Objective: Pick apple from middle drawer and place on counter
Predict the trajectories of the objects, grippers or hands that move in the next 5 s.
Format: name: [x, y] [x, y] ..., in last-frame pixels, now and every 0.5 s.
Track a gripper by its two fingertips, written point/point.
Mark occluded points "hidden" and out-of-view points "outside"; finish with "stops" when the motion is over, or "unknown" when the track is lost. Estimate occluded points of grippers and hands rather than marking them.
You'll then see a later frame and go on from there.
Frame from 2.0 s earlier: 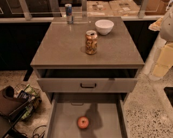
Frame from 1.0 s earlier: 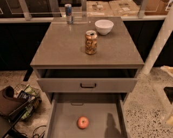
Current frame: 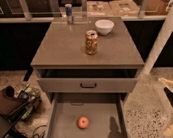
robot gripper: [158, 79]/[163, 134] [148, 90]/[147, 136] [139, 96]/[135, 137] [130, 102]/[126, 137] [125, 103]/[121, 137] [119, 103]/[114, 137] [109, 105]/[104, 137] [100, 107]/[96, 137] [94, 109]/[90, 137] [90, 109]/[85, 137] [87, 109]/[82, 137]

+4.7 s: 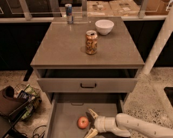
red apple: [83, 123] [83, 123] [82, 123] [82, 123] [82, 123] [82, 123] [81, 123] [82, 123] [83, 122] [79, 115] [74, 106]
robot gripper: [89, 109]/[84, 137] [85, 110]/[81, 136] [81, 115]/[78, 129] [80, 115]/[77, 129] [80, 116]/[77, 129] [80, 116]/[77, 129] [79, 116]/[76, 130] [79, 115]/[77, 131] [80, 113]/[78, 130] [75, 106]/[72, 124] [71, 96]/[67, 115]

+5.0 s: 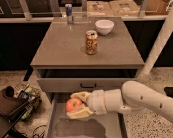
red apple: [74, 106] [65, 87] [61, 76] [61, 71] [63, 59] [59, 52] [55, 50] [53, 49] [55, 48] [56, 47] [56, 47]
robot gripper: [71, 96]/[67, 115] [62, 77]/[57, 94] [59, 67]/[52, 82] [60, 61]/[53, 75] [62, 50]/[54, 62] [59, 45]/[50, 54] [54, 44]/[45, 51] [52, 43]/[43, 50] [53, 42]/[45, 49] [54, 42]/[46, 48] [55, 42]/[46, 48]

